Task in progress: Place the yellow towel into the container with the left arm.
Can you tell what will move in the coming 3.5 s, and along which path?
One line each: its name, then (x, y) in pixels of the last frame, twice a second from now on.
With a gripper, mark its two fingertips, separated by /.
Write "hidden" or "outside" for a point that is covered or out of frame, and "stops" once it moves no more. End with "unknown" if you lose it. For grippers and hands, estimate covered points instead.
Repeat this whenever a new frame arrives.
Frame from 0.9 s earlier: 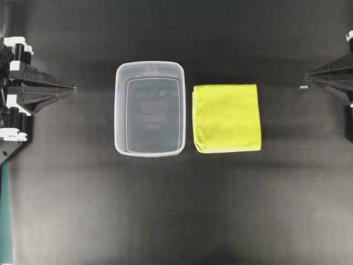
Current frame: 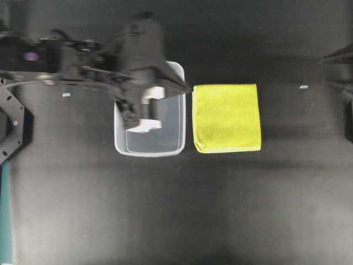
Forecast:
yellow towel: (227, 118) (227, 118) (227, 118) (227, 118) (200, 113) (173, 108) (151, 105) (150, 106)
left gripper: (191, 88)/(191, 91) (204, 89)/(203, 102) (217, 89)/(214, 113) (230, 90)/(226, 124) (200, 91)/(196, 115) (169, 92)/(166, 106) (145, 92)/(143, 100) (145, 92)/(143, 102)
right gripper: (321, 60)/(324, 82) (327, 56)/(331, 83) (334, 52)/(339, 84) (340, 47)/(346, 86) stops

